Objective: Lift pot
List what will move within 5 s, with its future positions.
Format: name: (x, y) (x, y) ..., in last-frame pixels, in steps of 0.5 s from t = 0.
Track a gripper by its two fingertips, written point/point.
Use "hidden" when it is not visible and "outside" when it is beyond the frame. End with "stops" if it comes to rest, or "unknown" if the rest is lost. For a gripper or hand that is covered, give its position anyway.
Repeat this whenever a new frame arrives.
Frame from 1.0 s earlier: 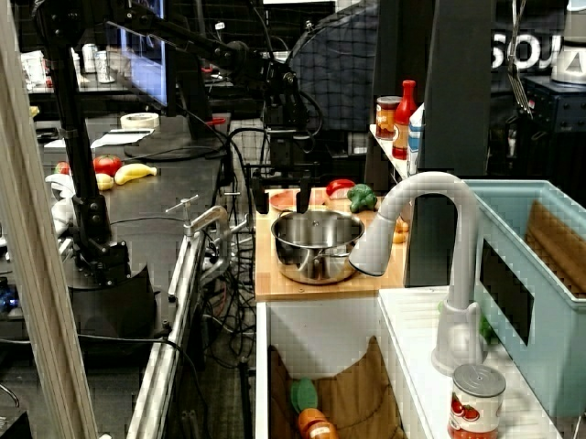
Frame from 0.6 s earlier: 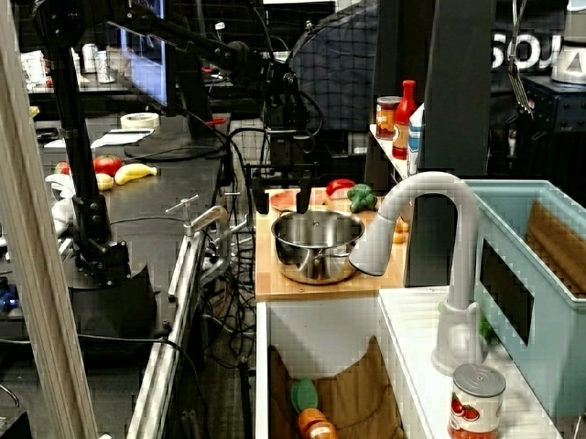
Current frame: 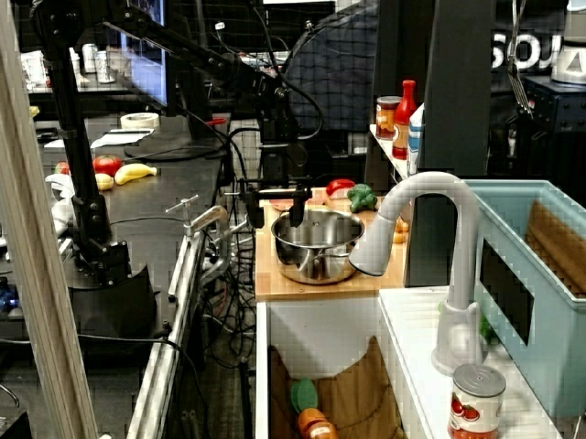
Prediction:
steel pot: (318, 247) (318, 247) (320, 244) (318, 240) (313, 237) (308, 235) (318, 195) (327, 153) (318, 134) (309, 115) (304, 103)
black robot gripper: (257, 228)/(295, 226) (252, 248)/(289, 244) (250, 263)/(288, 254) (254, 259)/(285, 251) (256, 250)/(280, 244) (259, 241)/(274, 237) (269, 200)/(282, 198) (276, 158)/(290, 155) (268, 140)/(282, 137) (259, 122)/(273, 118) (255, 112)/(269, 107)

